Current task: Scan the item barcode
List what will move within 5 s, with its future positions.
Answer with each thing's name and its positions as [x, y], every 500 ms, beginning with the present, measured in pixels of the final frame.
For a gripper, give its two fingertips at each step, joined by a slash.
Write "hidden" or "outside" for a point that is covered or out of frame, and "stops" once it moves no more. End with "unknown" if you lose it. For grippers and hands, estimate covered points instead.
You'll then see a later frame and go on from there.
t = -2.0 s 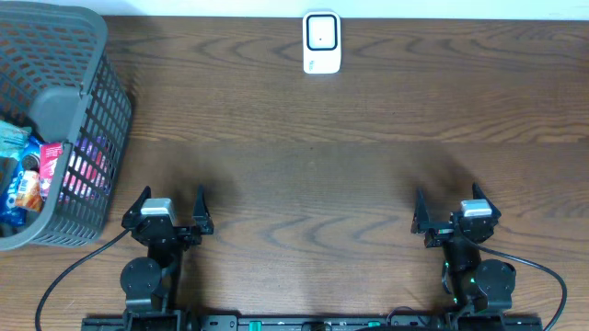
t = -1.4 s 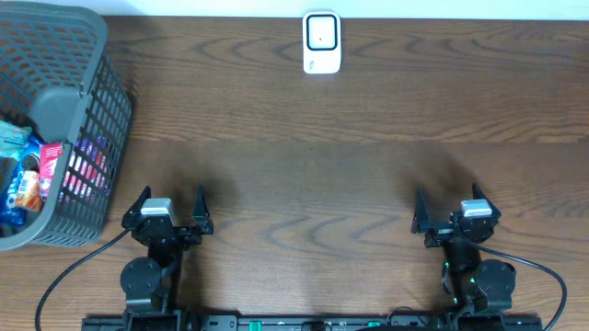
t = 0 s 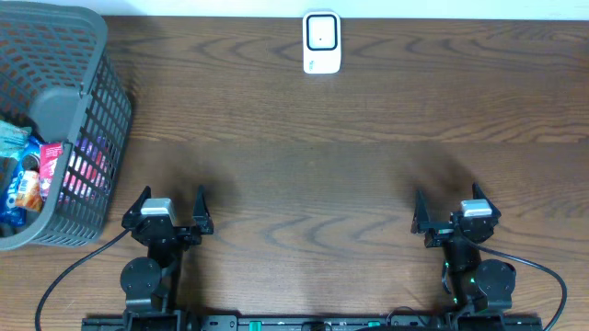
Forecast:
robot's left gripper: [151, 188]/[200, 187] [151, 188]/[200, 187] [151, 188]/[200, 187] [164, 184]/[212, 189] [155, 154]/[212, 172] [134, 80]/[194, 98] outside outside/[22, 88] outside/[29, 104] [1, 148]/[34, 106] [17, 156]/[45, 113]

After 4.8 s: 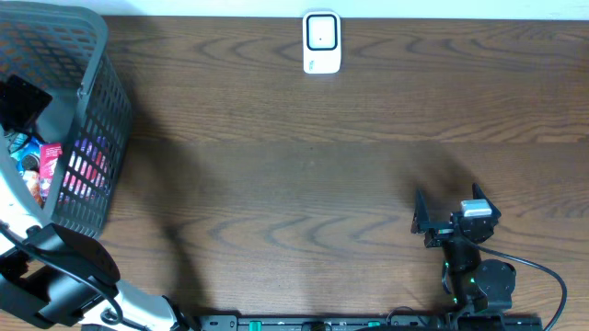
pink and purple packet: [74, 169] [74, 169] [75, 169] [77, 174] [68, 169] [53, 156] [29, 131] [194, 137] [214, 170] [230, 197] [233, 195]
robot's left gripper: [7, 148]/[39, 106] [27, 158]/[52, 117] [61, 166]/[85, 136] [75, 162]/[85, 152] [77, 160]/[78, 159] [39, 131]/[40, 130] [7, 109]/[9, 107] [146, 81]/[148, 80] [226, 104]/[232, 103] [221, 171]/[254, 167] [231, 192]/[254, 189]

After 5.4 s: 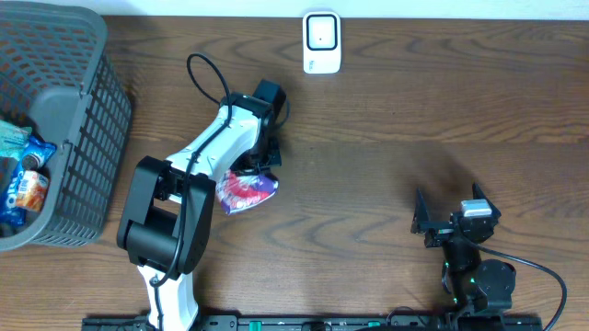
pink and purple packet: [245, 187] [288, 141] [316, 134] [332, 131] stops
small orange packet: [32, 190] [32, 190] [32, 190] [32, 190] hidden [32, 190] hidden [33, 190] [34, 190] [45, 168] [123, 128]
robot's left gripper: [258, 170]/[259, 170] [300, 122]/[301, 122] [309, 124]/[349, 132] [115, 35]/[172, 21] outside [1, 163]/[49, 141] [8, 173]/[48, 160] [15, 189]/[52, 174] [35, 185]/[39, 183] [30, 156]/[33, 155] [38, 47]/[40, 46]

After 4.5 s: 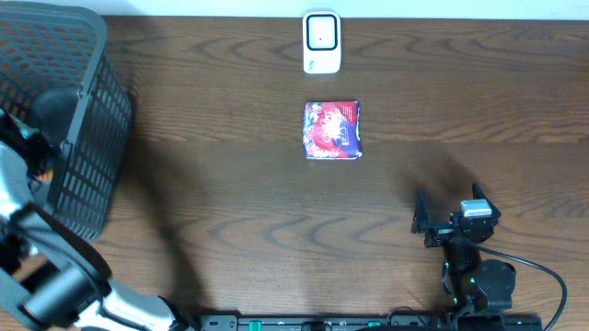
small orange packet: [40, 171] [118, 131] [196, 90] [256, 93] [296, 131] [288, 129] stops
blue cookie pack: hidden hidden [25, 179] [25, 179] [25, 179] [25, 179] [25, 179] [25, 179] [25, 179] [29, 176] [39, 171]
light teal packet: [14, 131] [14, 129] [15, 128] [15, 128] [15, 128] [15, 128] hidden [15, 128] [15, 128] [14, 123] [19, 110]
robot's left gripper: [34, 166]/[36, 164] [27, 52]/[30, 51] [186, 55]/[189, 55] [266, 109]/[268, 108] [294, 125]/[308, 121] [277, 86]/[293, 83] [58, 40]/[105, 22] outside/[0, 126] outside/[36, 162] [23, 173]/[44, 169] [44, 171]/[47, 170]

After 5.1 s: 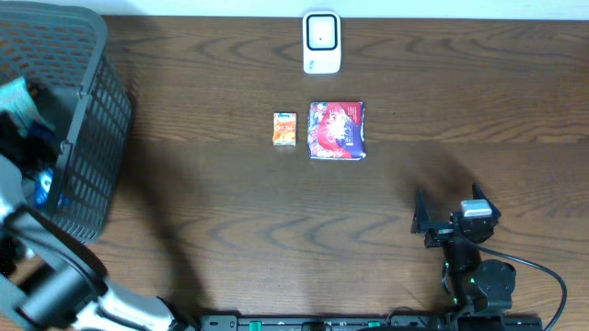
blue cookie pack: [42, 169] [7, 97] [171, 39] [337, 63] [378, 105] [379, 111] stops
light teal packet: [20, 106] [64, 114] hidden [64, 114] [64, 114] [64, 114] [64, 114] [64, 114] [64, 114] [64, 114] hidden
robot's left gripper: [40, 156]/[42, 154] outside outside [342, 55]/[345, 54] [373, 96]/[389, 91] [363, 75]/[394, 72] [194, 71]/[237, 62] [16, 55]/[67, 30] outside/[26, 85] [38, 114]/[77, 105] [37, 94]/[73, 88]

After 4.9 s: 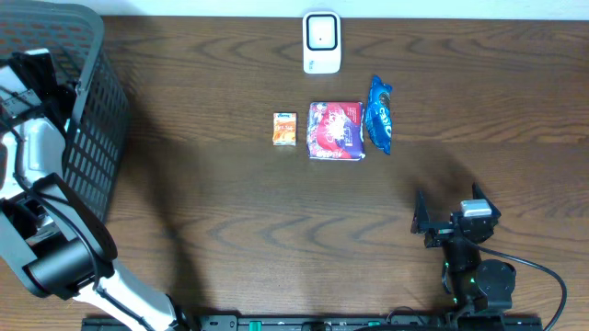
grey plastic basket: [55, 126] [55, 126] [58, 126] [63, 128] [65, 129] [66, 130] [67, 130] [72, 131] stops
light teal packet: hidden hidden [67, 113] [74, 114] [79, 115] [82, 116] [84, 116] [89, 119] [94, 119] stops
robot's left gripper: [38, 98]/[75, 92] [45, 95]/[66, 91] [49, 113]/[51, 113] [42, 154]/[43, 153] [52, 168]/[53, 167] [52, 135]/[56, 130] [90, 137]/[91, 136] [78, 121]/[81, 117] [103, 116]/[110, 110] [97, 109]/[113, 97] [118, 103]/[119, 102]

